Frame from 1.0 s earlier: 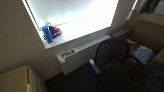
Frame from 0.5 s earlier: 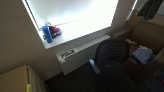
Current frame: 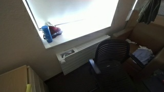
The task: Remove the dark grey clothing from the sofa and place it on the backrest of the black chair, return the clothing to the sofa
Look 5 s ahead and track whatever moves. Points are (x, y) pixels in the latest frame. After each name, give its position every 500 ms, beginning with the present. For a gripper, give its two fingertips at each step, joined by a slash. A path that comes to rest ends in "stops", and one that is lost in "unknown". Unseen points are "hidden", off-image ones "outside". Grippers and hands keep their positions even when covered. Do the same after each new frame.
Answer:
dark grey clothing: (150, 11) (149, 12) (149, 15) (150, 21) (152, 30) (153, 37) (153, 39) (154, 41) (153, 44) (151, 49) (148, 53)
gripper: outside outside outside (162, 3)/(162, 3) (160, 15)/(159, 15) (158, 22)/(158, 22) (163, 30)/(163, 30) (163, 30)/(162, 30) outside outside outside/(161, 33)

